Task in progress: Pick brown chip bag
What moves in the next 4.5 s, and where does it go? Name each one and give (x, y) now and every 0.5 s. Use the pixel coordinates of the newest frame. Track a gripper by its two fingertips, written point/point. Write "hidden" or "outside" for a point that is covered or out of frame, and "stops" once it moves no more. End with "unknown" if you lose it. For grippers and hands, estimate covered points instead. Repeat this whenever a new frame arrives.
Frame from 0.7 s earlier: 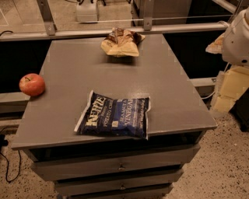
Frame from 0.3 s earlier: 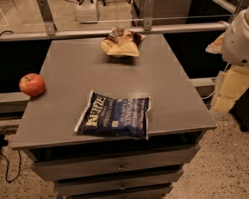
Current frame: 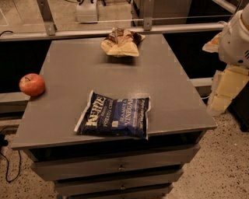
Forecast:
brown chip bag: (122, 42) (122, 42) (122, 42) (122, 42) (122, 42) (121, 43) (118, 43) (120, 38) (121, 32) (122, 27)
robot gripper: (212, 113)/(203, 49) (183, 96)/(180, 42) (158, 80)/(161, 35) (139, 67)/(146, 30) (127, 57)/(137, 30) (120, 54)/(129, 33) (118, 54)/(124, 36) (120, 44)/(124, 31) (123, 35)/(124, 27) (126, 30)/(127, 22)

